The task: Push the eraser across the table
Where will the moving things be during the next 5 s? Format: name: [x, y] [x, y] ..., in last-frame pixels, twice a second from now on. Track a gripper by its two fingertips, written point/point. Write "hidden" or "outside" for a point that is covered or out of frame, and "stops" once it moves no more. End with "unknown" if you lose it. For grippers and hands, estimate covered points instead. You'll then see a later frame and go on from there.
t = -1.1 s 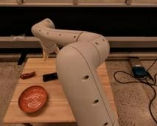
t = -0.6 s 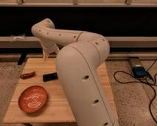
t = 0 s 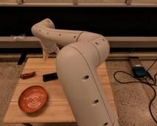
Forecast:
robot's right gripper: [61, 57]/[45, 63] [60, 57]/[45, 63] [60, 57]/[45, 63] [61, 57]/[45, 63] [60, 58]/[45, 65] [54, 66]/[39, 74] [46, 75]/[39, 80] [39, 81]/[38, 81] [38, 81]/[37, 82] [38, 82]/[37, 83] [40, 82]/[39, 82]

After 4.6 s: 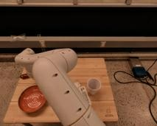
robot's right gripper: [38, 82]/[37, 83] [41, 81]/[40, 81] [46, 78]/[45, 79] [54, 75]/[53, 75] [58, 74]/[57, 74] [63, 73]/[62, 73] [68, 72]/[67, 72] [73, 72]/[72, 72] [77, 71]/[76, 71] [77, 68]/[75, 68] [80, 68]/[71, 69]

